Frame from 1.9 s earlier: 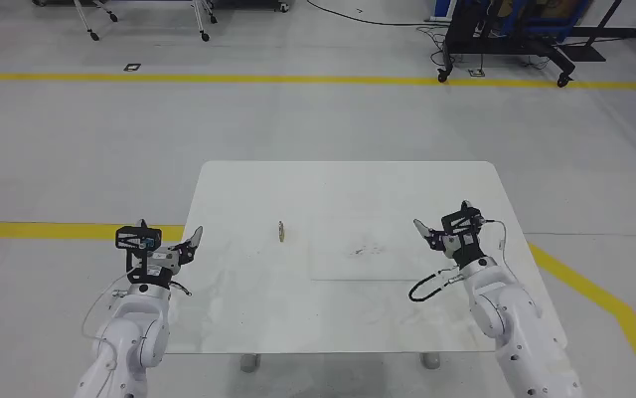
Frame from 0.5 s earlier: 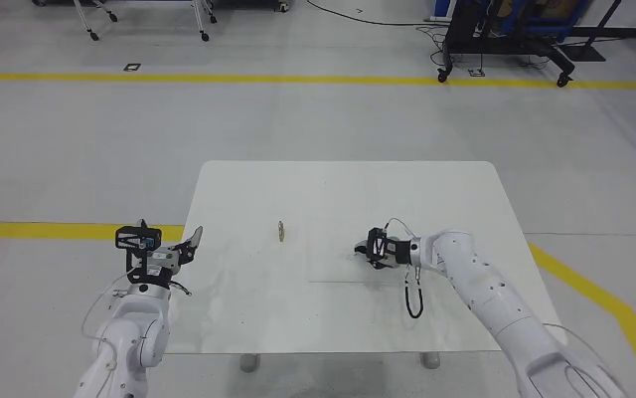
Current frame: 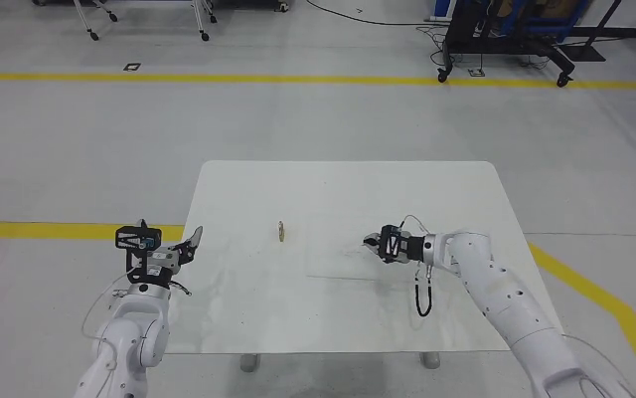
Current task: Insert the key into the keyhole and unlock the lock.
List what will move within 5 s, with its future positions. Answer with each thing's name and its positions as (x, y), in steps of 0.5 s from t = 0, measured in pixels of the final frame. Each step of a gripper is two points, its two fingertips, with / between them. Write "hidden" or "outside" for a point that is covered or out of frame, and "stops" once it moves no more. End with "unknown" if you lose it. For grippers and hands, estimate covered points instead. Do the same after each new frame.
small silver key: (367, 244) (366, 233) (364, 226) (347, 226) (325, 230) (317, 230) (318, 223) (317, 221) (311, 216) (314, 224) (324, 243)
robot's left gripper: (142, 222)/(207, 229) (142, 222)/(207, 229) (142, 222)/(207, 229) (220, 210)/(259, 221) (289, 201)/(301, 213) (310, 212)/(312, 220) (315, 217)/(316, 222) (315, 222)/(315, 222) (311, 218)/(311, 218) (315, 227)/(315, 227) (322, 245)/(322, 245)
robot's right gripper: (363, 243)/(363, 243) (362, 236)/(363, 235) (367, 221)/(367, 220) (349, 225)/(349, 225) (329, 228)/(329, 227) (323, 224)/(323, 224) (322, 217)/(322, 217) (321, 215)/(321, 215) (322, 221)/(321, 211) (328, 250)/(334, 224) (336, 257)/(339, 238)

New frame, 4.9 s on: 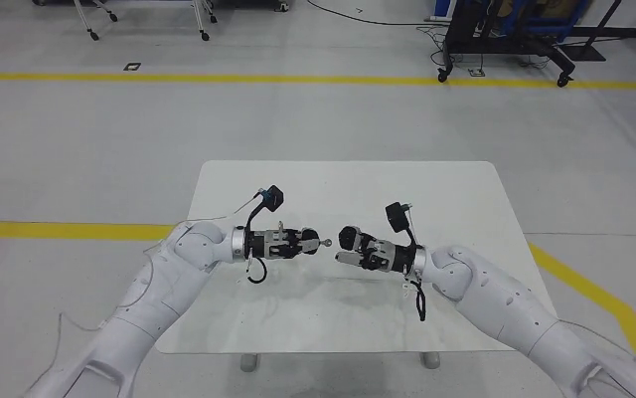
small silver key: (323, 243) (328, 242) (332, 242) (345, 238) (360, 232) (362, 232) (362, 232) (362, 232) (358, 229) (355, 229) (350, 233)
brass padlock: (281, 232) hidden hidden (281, 232) (281, 232) (281, 232) (283, 230) (284, 229) (291, 228) (303, 227) (308, 223)
robot's left gripper: (321, 243)/(322, 244) (324, 249)/(324, 249) (325, 250)/(325, 250) (290, 201)/(301, 220) (256, 213)/(292, 247) (277, 222)/(293, 235) (284, 226)/(286, 227) (287, 222)/(287, 222) (294, 222)/(294, 222) (303, 228)/(303, 228) (313, 213)/(313, 213)
robot's right gripper: (338, 260)/(341, 235) (329, 257)/(332, 246) (329, 250)/(329, 249) (349, 236)/(349, 236) (366, 231)/(366, 231) (366, 231)/(366, 231) (366, 231)/(366, 231) (366, 231)/(366, 231) (360, 228)/(360, 227) (356, 231)/(356, 231) (364, 228)/(364, 228)

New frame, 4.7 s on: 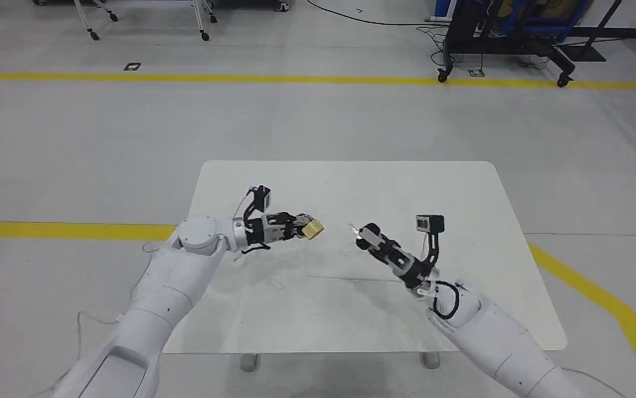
small silver key: (355, 230) (346, 235) (338, 240) (327, 236) (317, 237) (322, 232) (320, 232) (313, 237) (314, 236) (320, 232) (324, 231)
robot's right gripper: (359, 229)/(359, 229) (364, 228)/(364, 228) (340, 239)/(340, 239) (330, 235)/(330, 235) (320, 234)/(320, 234) (326, 228)/(326, 228) (328, 226)/(328, 227) (322, 229)/(322, 229) (319, 230)/(319, 230) (329, 224)/(329, 224) (324, 233)/(324, 233)

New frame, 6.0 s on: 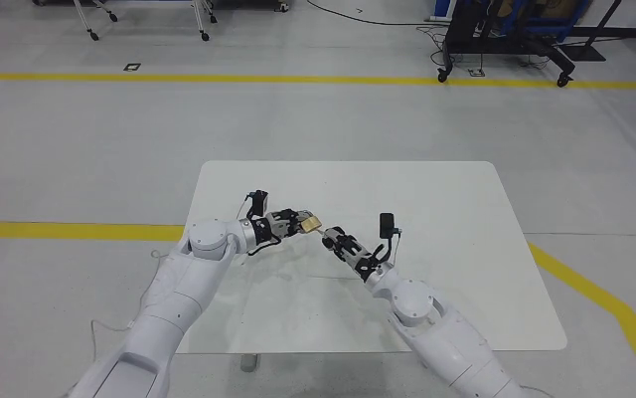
small silver key: (323, 234) (320, 235) (318, 235) (316, 231) (313, 224) (310, 220) (311, 224) (314, 227) (321, 226) (323, 231) (337, 234)
brass padlock: (308, 221) (307, 222) (308, 223) (308, 222) (306, 215) (304, 209) (305, 213) (308, 215) (311, 217) (313, 220) (326, 226)
robot's left gripper: (313, 215)/(313, 215) (314, 216)/(314, 215) (314, 215)/(314, 215) (316, 218)/(316, 218) (309, 209)/(309, 208) (310, 201)/(310, 201) (312, 205)/(312, 204) (315, 207)/(315, 207) (315, 208)/(314, 208) (317, 211)/(317, 211) (319, 216)/(319, 216)
robot's right gripper: (326, 230)/(326, 231) (320, 233)/(320, 233) (317, 236)/(317, 236) (320, 230)/(320, 231) (318, 219)/(324, 241) (320, 224)/(305, 256) (312, 227)/(310, 231) (316, 227)/(316, 227) (327, 219)/(320, 228) (326, 217)/(323, 228) (328, 219)/(328, 220)

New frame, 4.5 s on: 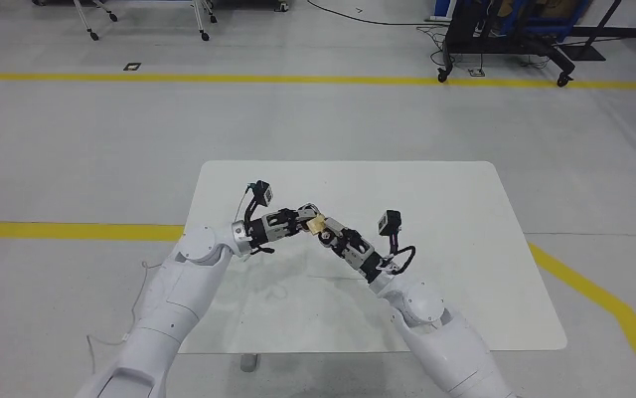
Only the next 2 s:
small silver key: (323, 231) (337, 234) (350, 238) (361, 244) (367, 255)
brass padlock: (313, 220) (326, 226) (339, 233) (350, 240) (357, 249)
robot's left gripper: (317, 211)/(317, 211) (319, 216)/(319, 216) (313, 228)/(312, 203) (310, 227)/(308, 199) (307, 224)/(305, 197)
robot's right gripper: (326, 217)/(323, 228) (328, 219)/(328, 220) (355, 224)/(355, 224) (353, 231)/(361, 241) (406, 198)/(398, 222)

